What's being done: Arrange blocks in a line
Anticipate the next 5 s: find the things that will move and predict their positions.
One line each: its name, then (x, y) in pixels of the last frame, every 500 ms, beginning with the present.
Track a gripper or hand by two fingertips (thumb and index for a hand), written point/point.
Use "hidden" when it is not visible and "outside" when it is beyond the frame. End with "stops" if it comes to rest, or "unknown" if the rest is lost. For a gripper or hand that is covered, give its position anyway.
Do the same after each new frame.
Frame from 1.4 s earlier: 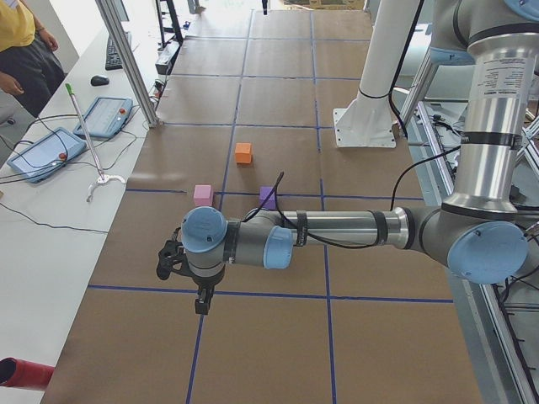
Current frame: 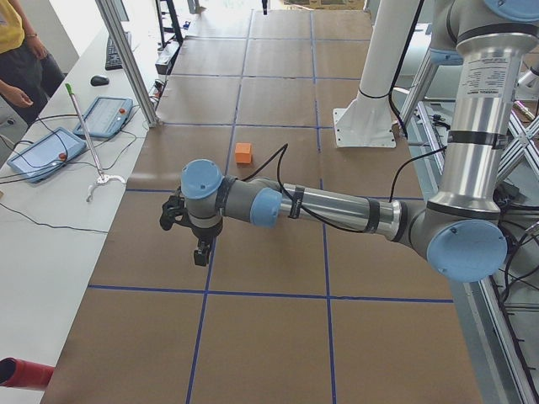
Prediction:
orange block: (243, 153) (243, 153) (243, 153) (243, 153) (243, 153) (243, 153) (243, 153) (243, 153) (237, 154) (232, 157) (233, 177)
left gripper: (200, 266)/(202, 260) (214, 229)/(215, 223) (228, 192)/(229, 186) (241, 156)/(242, 149) (241, 157)/(242, 150) (241, 158)/(242, 151) (243, 159)/(243, 152) (245, 160)/(245, 153) (240, 162)/(240, 154) (234, 165)/(235, 157) (235, 185)/(236, 178)
human hand on the left: (29, 99)/(32, 104) (47, 80)/(48, 85) (65, 60)/(63, 66) (81, 42)/(78, 48) (46, 61)/(44, 66) (11, 80)/(11, 84) (14, 75)/(14, 79) (23, 66)/(24, 71) (24, 65)/(24, 71) (25, 65)/(24, 71) outside
human hand on the right: (36, 55)/(41, 58) outside outside outside outside (38, 61)/(43, 65) (42, 55)/(47, 60) (47, 49)/(52, 53) (58, 38)/(63, 42) (68, 28)/(72, 33) (44, 51)/(48, 56)

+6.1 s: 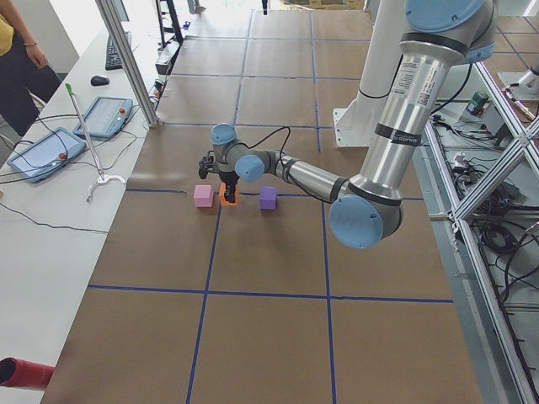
left gripper: (230, 202)/(231, 194) (232, 203)/(233, 195) (234, 204)/(234, 196) (235, 205)/(236, 196) (235, 208)/(236, 195) (230, 199)/(231, 188) (225, 189)/(226, 181) (217, 189)/(219, 183) (206, 209)/(208, 203) (190, 280)/(192, 274) (191, 300)/(193, 293)
human hand on the left: outside outside outside (41, 62)/(39, 69) (21, 69)/(19, 75) outside outside outside outside (67, 67)/(69, 76) (66, 69)/(68, 77)
human hand on the right: (35, 63)/(40, 68) (44, 55)/(49, 60) (52, 47)/(57, 52) (60, 43)/(65, 48) (69, 48)/(73, 52) (53, 55)/(58, 60) (37, 63)/(42, 68) (30, 67)/(35, 72) (36, 67)/(40, 72) (65, 51)/(70, 56) (74, 49)/(80, 54)

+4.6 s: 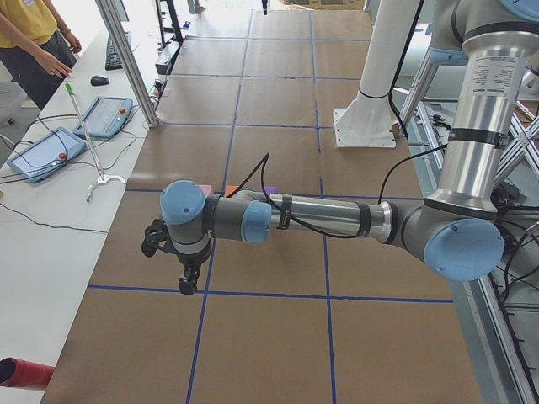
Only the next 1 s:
left gripper: (186, 295)/(189, 289) (193, 301)/(194, 294) (199, 306)/(200, 300)

